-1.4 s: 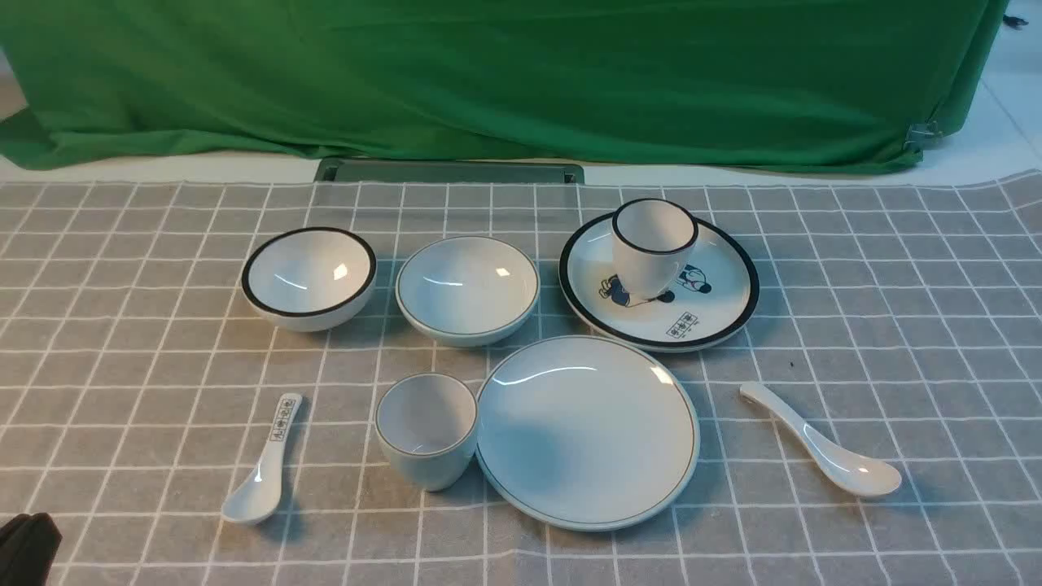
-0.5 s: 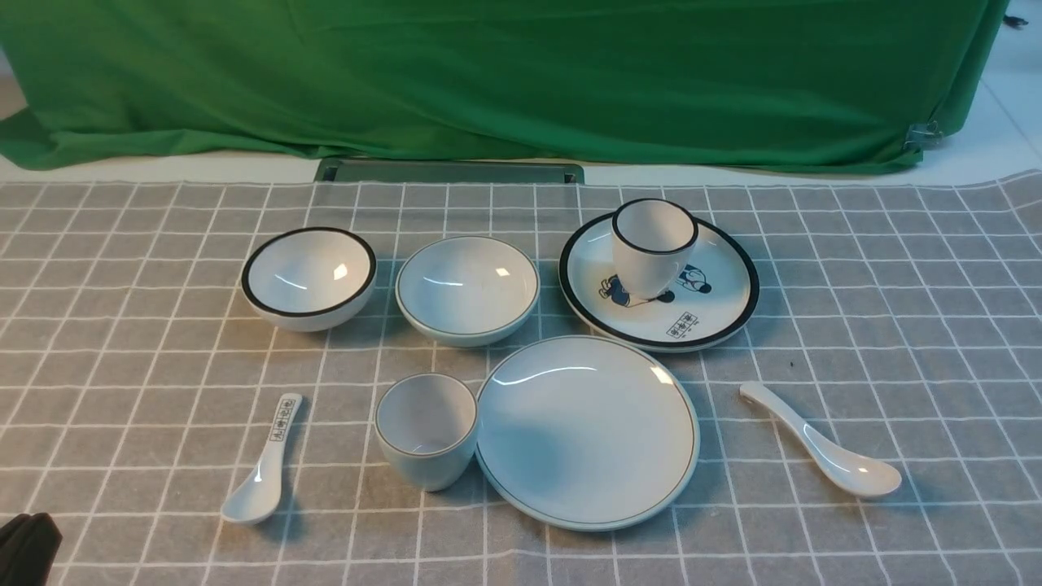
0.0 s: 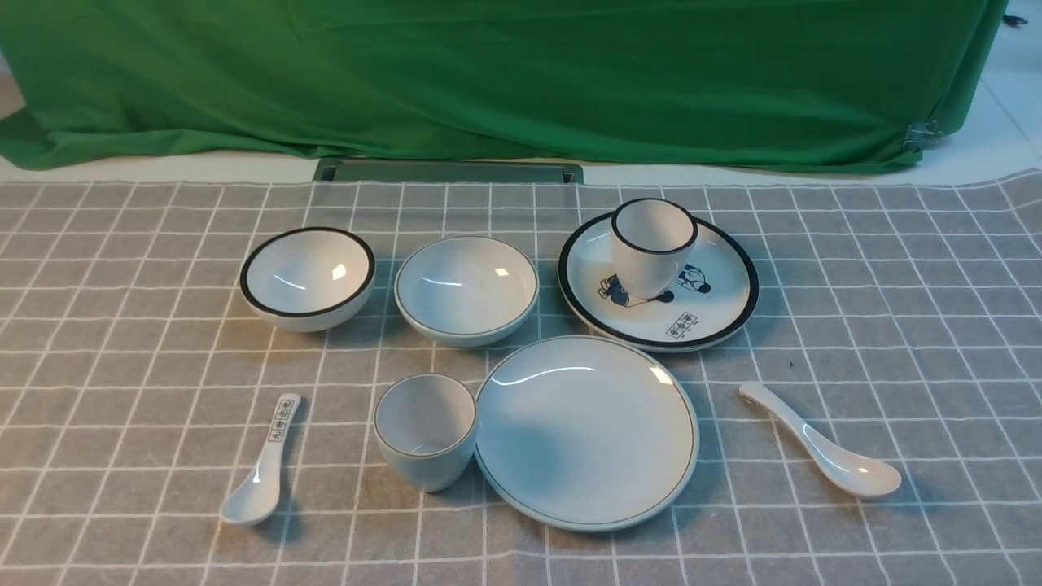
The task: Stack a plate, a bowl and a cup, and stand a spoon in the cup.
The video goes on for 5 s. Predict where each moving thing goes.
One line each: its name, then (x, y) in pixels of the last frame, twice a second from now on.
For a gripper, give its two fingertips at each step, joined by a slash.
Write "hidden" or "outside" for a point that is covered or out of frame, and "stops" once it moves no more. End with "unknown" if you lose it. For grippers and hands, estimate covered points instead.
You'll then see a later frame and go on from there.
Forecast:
white bowl with thin rim: (467, 290) (467, 290) (467, 290) (467, 290) (466, 291) (458, 281) (530, 342) (570, 388) (576, 400) stops
robot's left gripper: outside (163, 384)/(165, 384) (320, 441)/(322, 442) (457, 312)/(459, 314) (488, 288)/(510, 321) (491, 314)/(499, 330) (566, 330)/(568, 334) (620, 430)/(621, 435) (602, 438)/(621, 491) (433, 409)/(453, 460) (428, 460)/(438, 492)

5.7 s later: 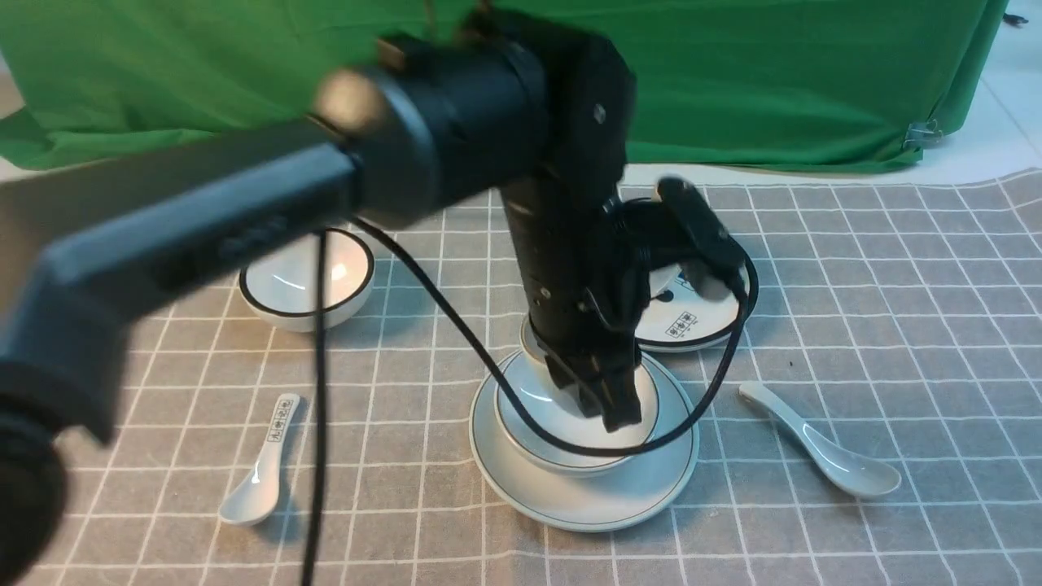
white cup with thin rim: (568, 345) (575, 370) (580, 389) stops
plain white ceramic spoon: (824, 446) (824, 446) (824, 446) (824, 446) (824, 446) (824, 449) (791, 420) (735, 365) (631, 306) (588, 307) (590, 313)
robot's left gripper: (594, 379)/(595, 383) (587, 411)/(589, 416) (590, 383)/(603, 428) (517, 169)/(542, 197) (331, 313)/(332, 314) (311, 379)/(312, 380) (310, 378)/(311, 380) (305, 347)/(306, 349) (304, 346)/(305, 348) (302, 356)/(303, 358) (301, 355)/(303, 358)
robot's right gripper: outside outside outside (856, 430)/(895, 408) (772, 409)/(801, 390) (750, 423)/(778, 406) (781, 415)/(795, 406) (714, 290)/(735, 280) (623, 228)/(647, 218) (582, 251)/(604, 243) (581, 267)/(601, 260)

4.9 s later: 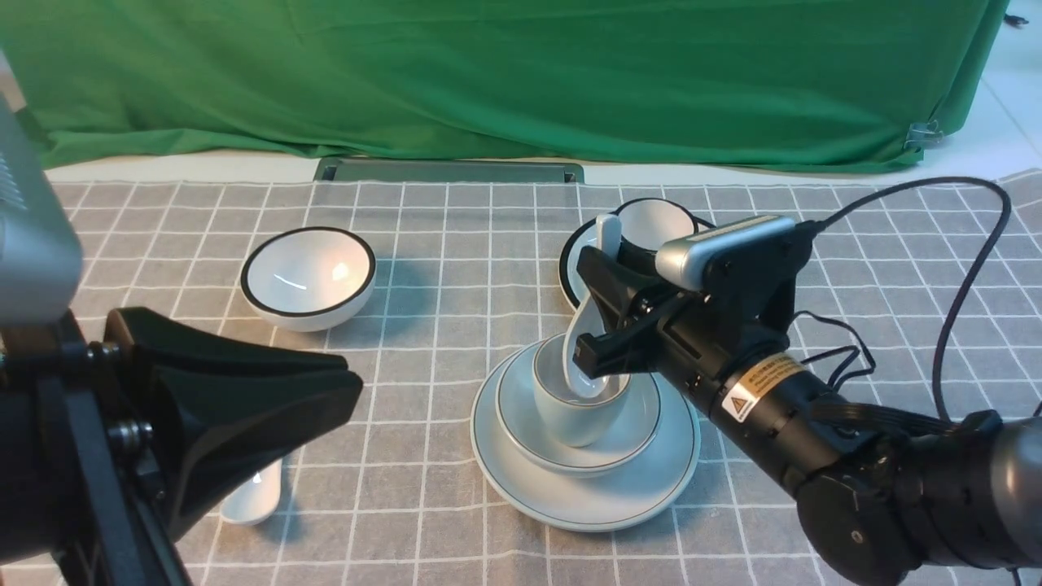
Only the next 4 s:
plain white ceramic spoon: (591, 311) (584, 321) (576, 331) stops
robot's left gripper: (301, 355)/(303, 358) (295, 352)/(297, 354) (220, 444)/(221, 445) (226, 497)/(228, 499) (250, 529)/(252, 531) (250, 530)/(252, 532) (252, 534)/(254, 535) (252, 534)/(254, 536) (1, 435)/(4, 435)
robot's right gripper: (584, 257)/(604, 251) (563, 295)/(606, 279) (716, 376)/(724, 371) (885, 437)/(890, 435) (897, 432)/(909, 426) outside outside stops

